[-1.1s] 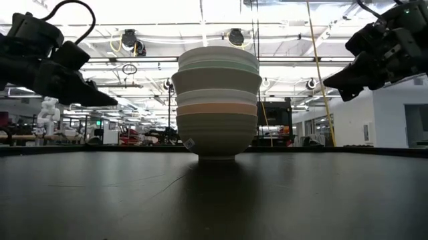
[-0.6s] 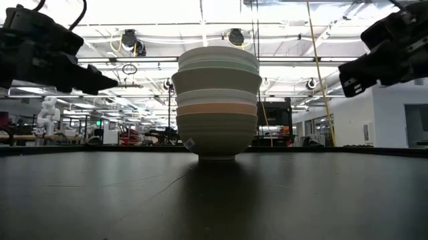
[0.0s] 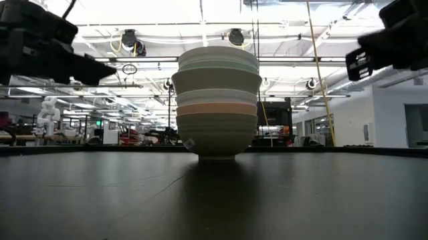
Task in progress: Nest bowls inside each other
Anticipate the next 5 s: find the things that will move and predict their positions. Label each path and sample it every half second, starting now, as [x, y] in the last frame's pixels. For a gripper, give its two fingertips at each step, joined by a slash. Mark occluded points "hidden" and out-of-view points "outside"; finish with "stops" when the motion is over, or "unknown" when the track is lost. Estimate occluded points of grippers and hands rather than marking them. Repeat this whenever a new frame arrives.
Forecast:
left gripper: [117, 70]/[115, 71] [117, 67]/[115, 68] [116, 64]/[114, 65] [115, 67]/[113, 68] [112, 85]/[110, 87] [108, 88]/[106, 89] stops
right gripper: [358, 39]/[359, 43] [356, 41]/[357, 45] [355, 44]/[356, 47] [351, 49]/[351, 52] [343, 59]/[343, 62] stops

